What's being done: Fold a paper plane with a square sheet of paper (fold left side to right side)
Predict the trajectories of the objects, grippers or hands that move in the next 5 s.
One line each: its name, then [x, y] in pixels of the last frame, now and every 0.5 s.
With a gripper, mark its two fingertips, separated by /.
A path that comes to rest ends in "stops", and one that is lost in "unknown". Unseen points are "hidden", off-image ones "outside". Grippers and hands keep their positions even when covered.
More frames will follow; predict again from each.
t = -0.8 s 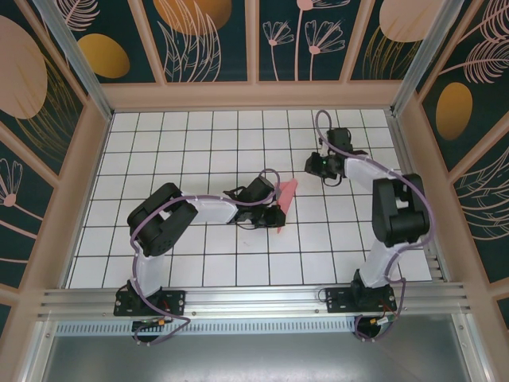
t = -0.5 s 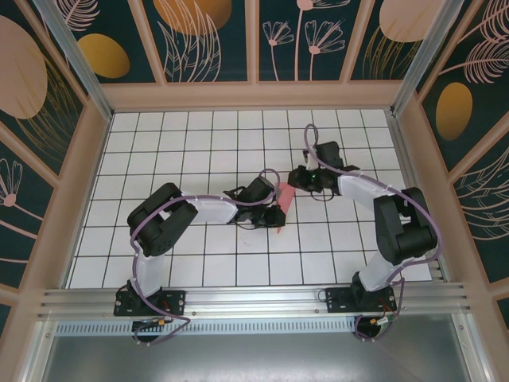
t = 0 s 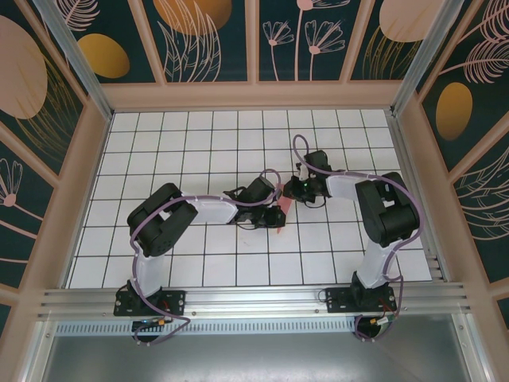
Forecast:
pink paper plane: [285, 200] [285, 200] [285, 200] [285, 200] [284, 200] [283, 202] [282, 203] [281, 203] [271, 197] [262, 190] [267, 199]
robot's left gripper: [281, 225]/[284, 225] [279, 230]/[282, 230] [276, 238]/[279, 239] [275, 231]/[278, 231] [284, 219]/[287, 219] [281, 222]/[284, 222] [278, 215]/[286, 216] [244, 191]/[259, 192] [223, 187]/[242, 187] [209, 185]/[232, 183] [201, 184]/[227, 180]
robot's right gripper: [284, 194]/[288, 195] [284, 195]/[287, 196] [284, 194]/[287, 196] [284, 194]/[287, 195] [284, 194]/[287, 195] [284, 193]/[288, 194] [300, 173]/[309, 176] [281, 192]/[297, 198] [284, 208]/[292, 211] [271, 194]/[271, 194] [273, 204]/[277, 205]

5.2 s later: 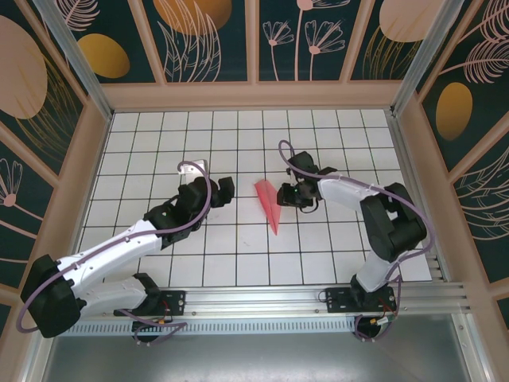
pink paper plane: [270, 202] [266, 191] [263, 181] [260, 171] [256, 166] [258, 167] stops
robot's left gripper: [199, 184]/[226, 180] [195, 185]/[224, 180] [195, 185]/[224, 180] [194, 186]/[223, 181] [193, 186]/[223, 182] [194, 186]/[223, 182] [180, 177]/[207, 169] [141, 172]/[168, 160] [130, 178]/[159, 169] [133, 180]/[163, 174] [129, 177]/[157, 169]
robot's right gripper: [281, 202]/[289, 202] [268, 209]/[277, 208] [270, 212]/[273, 212] [259, 177]/[260, 177] [255, 177]/[257, 176] [253, 178]/[261, 177] [273, 157]/[291, 157] [350, 172]/[377, 183] [348, 174]/[374, 181] [345, 171]/[371, 176] [344, 170]/[371, 174]

